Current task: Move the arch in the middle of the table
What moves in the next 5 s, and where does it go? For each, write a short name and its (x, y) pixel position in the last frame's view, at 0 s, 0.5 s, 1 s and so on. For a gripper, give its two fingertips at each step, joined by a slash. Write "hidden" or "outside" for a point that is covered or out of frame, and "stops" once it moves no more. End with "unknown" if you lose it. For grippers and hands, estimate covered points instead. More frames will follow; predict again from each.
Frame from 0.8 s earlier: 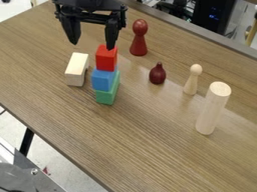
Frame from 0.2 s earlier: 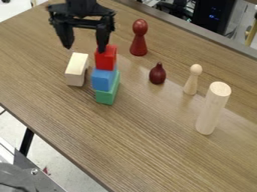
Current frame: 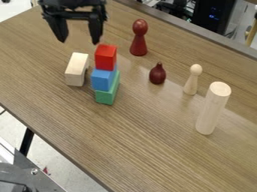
light wooden arch block: (77, 69) (77, 69) (77, 69) (79, 67) (79, 66) (78, 64) (80, 36) (82, 7) (95, 30) (119, 93) (128, 120)
black robot gripper: (63, 42)/(96, 44) (46, 38)/(78, 41) (41, 48)/(71, 53) (60, 59)/(88, 65) (64, 60)/(89, 65) (69, 60)/(89, 65) (70, 33)/(92, 36) (70, 5)/(95, 7) outside (113, 86)/(137, 96) (121, 113)/(143, 123)

